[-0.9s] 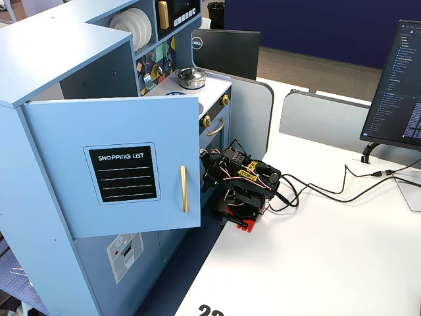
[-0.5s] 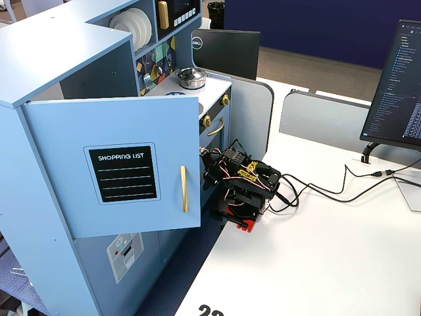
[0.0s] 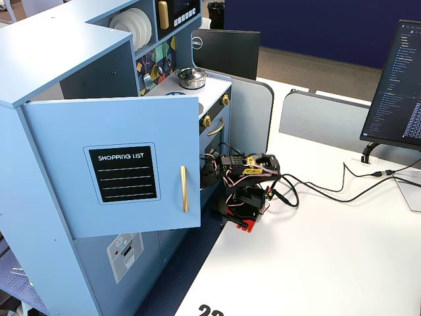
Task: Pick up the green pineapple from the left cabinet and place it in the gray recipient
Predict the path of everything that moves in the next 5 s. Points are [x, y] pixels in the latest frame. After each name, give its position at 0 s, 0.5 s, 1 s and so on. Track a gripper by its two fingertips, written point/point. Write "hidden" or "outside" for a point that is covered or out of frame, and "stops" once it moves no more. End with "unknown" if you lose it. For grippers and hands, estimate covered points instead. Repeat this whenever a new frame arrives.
black robot gripper: [187, 194]/[185, 190] [172, 184]/[169, 170] [156, 180]/[154, 165] [147, 178]/[146, 166] [154, 177]/[153, 168] [165, 155]/[164, 147] [167, 113]/[169, 106] [154, 106]/[159, 98] [159, 128]/[163, 119] [176, 153]/[177, 146] [193, 177]/[191, 173]

